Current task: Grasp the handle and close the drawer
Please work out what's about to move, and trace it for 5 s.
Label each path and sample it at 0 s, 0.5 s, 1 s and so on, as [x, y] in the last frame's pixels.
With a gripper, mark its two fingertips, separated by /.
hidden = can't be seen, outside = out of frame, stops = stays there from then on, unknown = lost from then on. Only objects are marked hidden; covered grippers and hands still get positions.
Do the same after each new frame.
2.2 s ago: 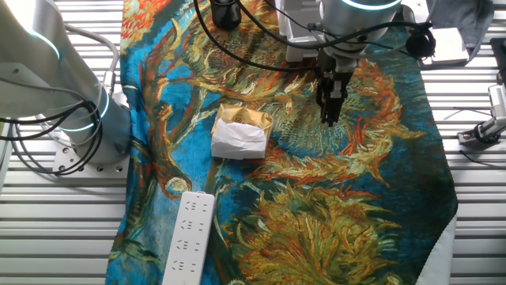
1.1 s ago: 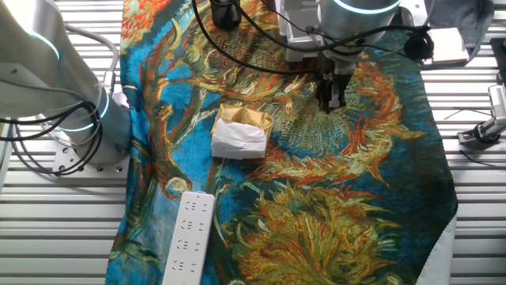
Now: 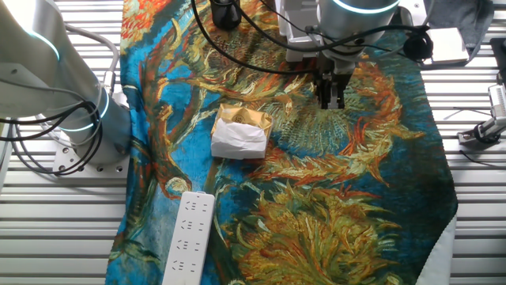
gripper: [322, 103]/[322, 103] [322, 103]/[322, 103] [322, 103]/[322, 103] [322, 103]/[322, 103] [322, 103]/[322, 103] [321, 103]/[321, 103] [321, 103]/[321, 103] [320, 103]/[320, 103] [324, 98]/[324, 98] [343, 93]/[343, 93] [364, 85]/[364, 85]

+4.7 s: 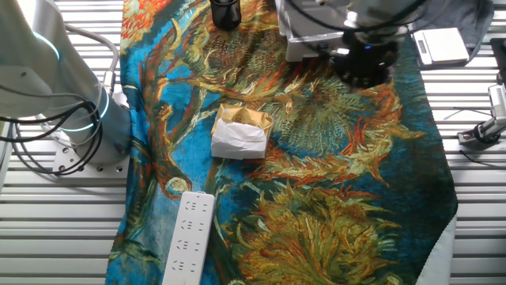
gripper: [348, 92]/[348, 92] [366, 83]/[366, 83] [365, 74]/[365, 74] [361, 73]/[361, 73] stops

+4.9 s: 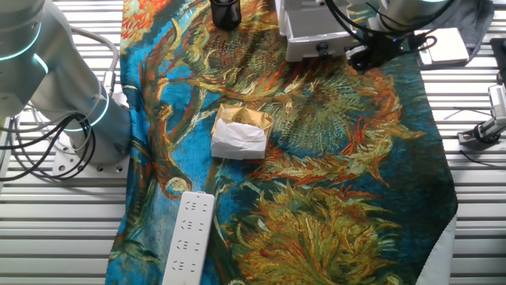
gripper: [360, 72]/[360, 72] [360, 71]/[360, 71] [357, 67]/[366, 66] [345, 63]/[366, 61] [337, 62]/[352, 61] [324, 59]/[339, 59] [321, 58]/[335, 58] [321, 55]/[336, 55] [319, 55]/[334, 55] stops

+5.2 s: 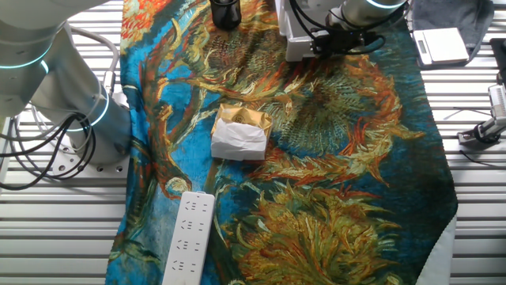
white plastic drawer with black knob: [318, 34] [318, 34] [317, 32] [316, 30] [315, 27] [315, 26] [315, 25] [314, 22] [313, 20] stops
gripper: [317, 55]/[329, 55] [319, 55]/[327, 55] [318, 55]/[326, 55] [317, 51]/[325, 52] [316, 48]/[324, 48] [316, 47]/[324, 47] [315, 46]/[323, 46] [314, 43]/[322, 43] [314, 40]/[322, 40] stops

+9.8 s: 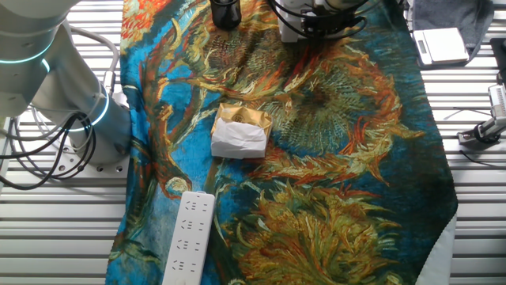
gripper: [313, 35]/[321, 35] [313, 35]/[321, 35] [312, 40]/[321, 39] [304, 39]/[330, 37] [302, 39]/[332, 37] [302, 38]/[332, 37] [302, 35]/[332, 35] [303, 34]/[333, 34] [302, 34]/[332, 32] [302, 34]/[331, 32] [306, 34]/[328, 32]

